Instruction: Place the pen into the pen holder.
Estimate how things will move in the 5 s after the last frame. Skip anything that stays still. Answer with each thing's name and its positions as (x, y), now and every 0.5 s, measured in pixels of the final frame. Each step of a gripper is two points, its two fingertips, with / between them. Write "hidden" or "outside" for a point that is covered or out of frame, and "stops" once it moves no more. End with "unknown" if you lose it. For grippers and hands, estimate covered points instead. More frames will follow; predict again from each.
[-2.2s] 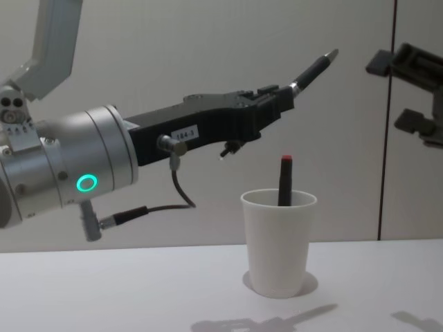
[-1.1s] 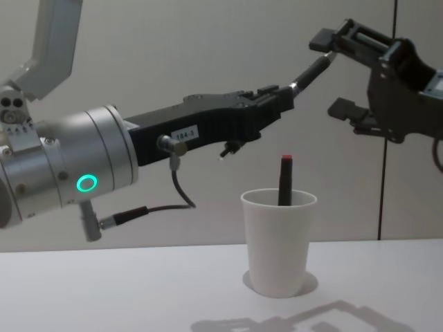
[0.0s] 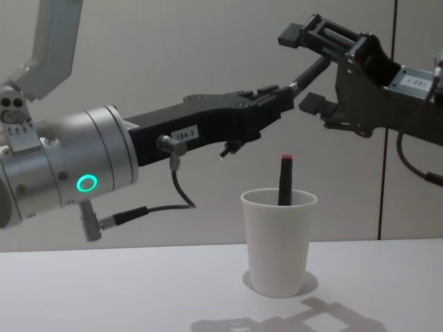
black pen with silver tip: (280, 102) (280, 103) (280, 103) (279, 104) (279, 104) (278, 104) (297, 96) (316, 87) (317, 87) (301, 103) (289, 137)
left gripper: (288, 98)/(275, 94) (288, 98)/(275, 94) (288, 98)/(275, 94) (290, 98)/(274, 94) (299, 99)/(268, 94) (308, 100)/(262, 93) (311, 101)/(259, 93) (314, 101)/(255, 93) stops
right gripper: (286, 37)/(307, 104) (290, 48)/(305, 96) (293, 58)/(304, 88) (296, 66)/(302, 82) (296, 66)/(302, 82) (296, 66)/(302, 82) (311, 59)/(317, 72) (325, 53)/(331, 63) (320, 54)/(327, 60) (299, 72)/(308, 73) (281, 100)/(294, 98)

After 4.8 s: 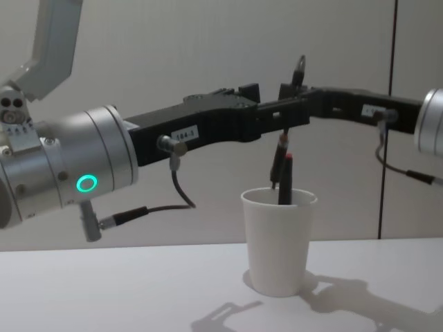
black pen with silver tip: (288, 122) (291, 161) (294, 199) (289, 225) (279, 228) stops
black marker with red end: (284, 221) (278, 221) (273, 221) (268, 222) stops
left gripper: (316, 102)/(253, 93) (316, 102)/(253, 93) (316, 102)/(253, 93) (316, 102)/(253, 93) (316, 102)/(253, 93) (308, 111)/(246, 101) (284, 135)/(221, 120) (250, 161)/(187, 139) (225, 173)/(161, 148) (220, 175)/(155, 149) (220, 175)/(155, 149)
right gripper: (284, 93)/(293, 92) (275, 111)/(294, 106) (266, 129)/(295, 120) (263, 135)/(299, 125) (276, 122)/(317, 114) (292, 119)/(341, 113) (306, 136)/(365, 130) (344, 163)/(402, 152) (375, 181)/(436, 169) (383, 185)/(442, 172) (383, 185)/(442, 172)

